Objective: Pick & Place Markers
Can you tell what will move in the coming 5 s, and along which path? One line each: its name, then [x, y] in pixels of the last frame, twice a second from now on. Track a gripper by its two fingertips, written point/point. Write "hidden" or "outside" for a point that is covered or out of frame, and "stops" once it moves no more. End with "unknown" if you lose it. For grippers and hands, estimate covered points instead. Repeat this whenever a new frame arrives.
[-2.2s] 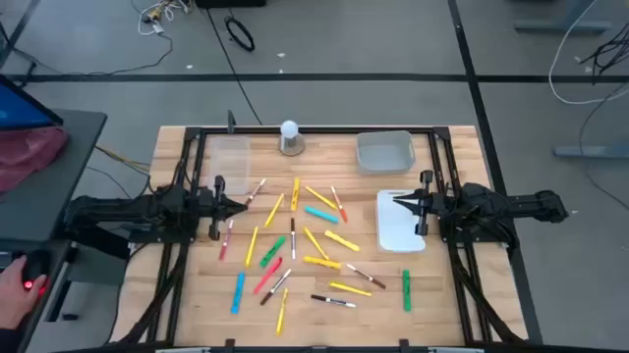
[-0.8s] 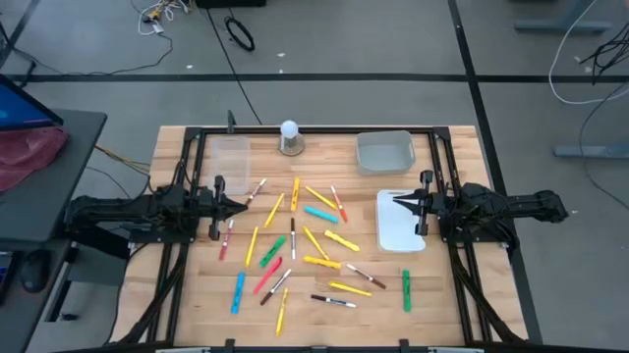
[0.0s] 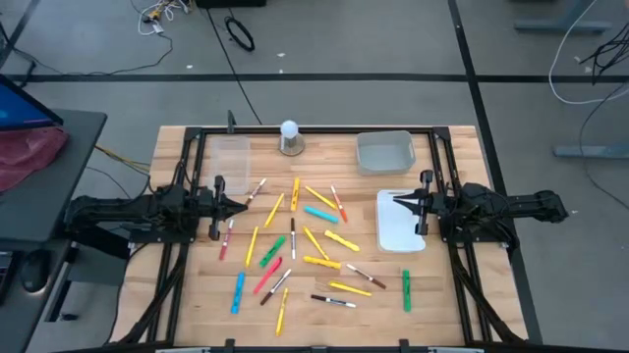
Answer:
yellow highlighter: [342, 240] [342, 240] [342, 240] [342, 240] [342, 240] [342, 240] [342, 240] [343, 238] [365, 229] [407, 222] [405, 224]
robot's right gripper: [394, 199]/[394, 197] [436, 175]/[435, 173] [359, 187]/[359, 185] [322, 229]/[320, 221] [309, 257]/[309, 241] [329, 251]/[330, 236] [341, 246]/[343, 236] [342, 241]/[343, 238] [365, 228]/[368, 225] [412, 222]/[416, 221] [401, 225]/[405, 224]

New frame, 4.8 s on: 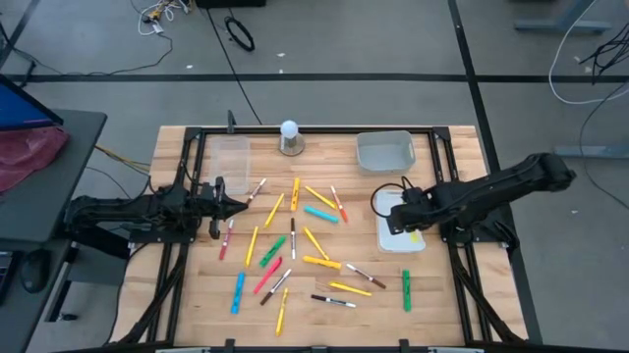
yellow highlighter: [409, 224] [399, 225] [390, 227] [383, 229] [382, 230] [382, 230] [382, 230] [382, 230] [387, 230] stops
white marker with orange cap: [339, 204] [339, 204] [339, 204] [339, 204] [339, 204] [339, 204] [340, 203] [341, 203] [346, 196] [371, 163] hidden
robot's right gripper: [405, 225]/[409, 224] [394, 226]/[398, 225] [390, 223]/[399, 220] [348, 208]/[351, 203] [327, 221]/[330, 212] [338, 213]/[343, 204] [341, 211]/[345, 205] [344, 210]/[348, 205] [353, 205]/[354, 204] [381, 168]/[382, 166] [394, 155]/[394, 154]

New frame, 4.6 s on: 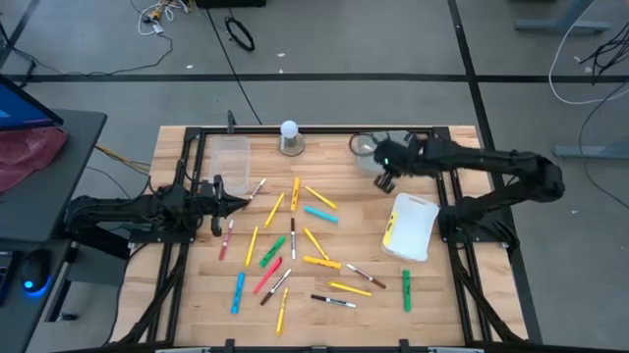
thin yellow marker: [274, 210] [274, 210] [274, 210] [274, 210] [274, 210] [274, 210] [274, 210] [275, 210] [275, 211] [266, 202] [242, 174]
robot's left gripper: [248, 202]/[248, 202] [248, 202]/[248, 203] [248, 201]/[248, 202] [246, 198]/[246, 199] [240, 197]/[240, 198] [275, 200]/[275, 201] [284, 197]/[285, 198] [275, 205]/[283, 211] [274, 211]/[277, 213] [273, 201]/[275, 202] [234, 163]/[236, 164]
robot's right gripper: [390, 162]/[390, 161] [390, 154]/[390, 153] [384, 153]/[385, 147] [385, 146]/[388, 138] [345, 193]/[346, 188] [344, 212]/[344, 208] [344, 211]/[344, 206] stops

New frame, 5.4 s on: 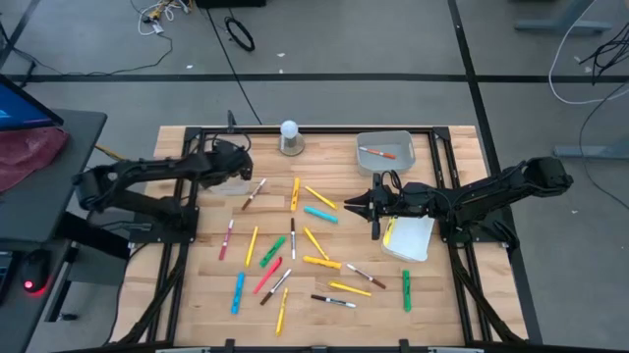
turquoise highlighter: [320, 214] [320, 214] [320, 214] [320, 214] [320, 214] [320, 214] [320, 214] [325, 214] [337, 215] hidden hidden
robot's left gripper: [226, 163]/[229, 164] [225, 164]/[229, 165] [223, 163]/[231, 166] [230, 160]/[241, 164] [264, 172]/[271, 181] [297, 188]/[302, 198] [312, 193]/[316, 203] [311, 222]/[313, 233] [302, 213]/[306, 224] stops
robot's right gripper: [344, 207]/[344, 202] [344, 207]/[344, 202] [344, 207]/[344, 202] [344, 205]/[345, 201] [344, 203]/[344, 198] [332, 217]/[334, 209] [325, 227]/[326, 218] [327, 223]/[329, 217] [338, 221]/[340, 218] [415, 225]/[416, 222] [429, 226]/[428, 222]

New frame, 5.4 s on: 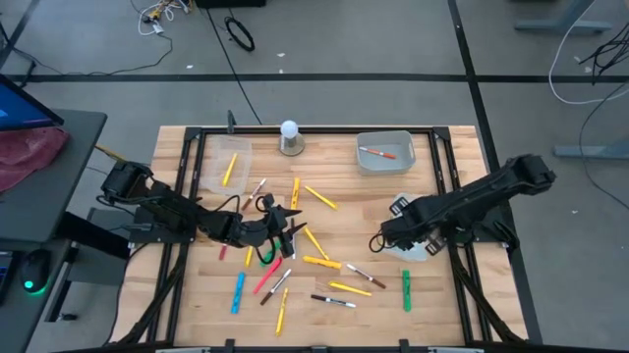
white marker with brown cap: [366, 276] [366, 276] [366, 276] [366, 276] [366, 276] [366, 276] [364, 277] [363, 272] [356, 252] [358, 206] [378, 162]
robot's right gripper: [416, 231]/[412, 227] [404, 208]/[400, 199] [392, 214]/[394, 205] [342, 241]/[343, 232] [358, 276]/[356, 264] [374, 293]/[371, 280] [373, 287]/[372, 278] [374, 276]/[374, 274] [361, 260]/[361, 258] [364, 211]/[364, 209] [397, 156]/[397, 155]

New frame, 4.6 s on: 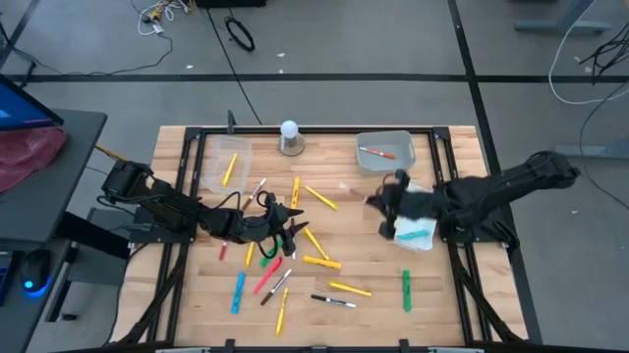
white marker with brown cap: [360, 194] [382, 154] [382, 150] [380, 155] [378, 160] stops
robot's right gripper: [368, 197]/[369, 196] [403, 152]/[404, 150] [406, 146]/[406, 145] [392, 152]/[392, 150] [386, 152]/[386, 146] [375, 152]/[376, 148] [353, 219]/[353, 218] [380, 289]/[380, 289] [416, 292]/[419, 289] [406, 295]/[417, 286] [402, 294]/[412, 288]

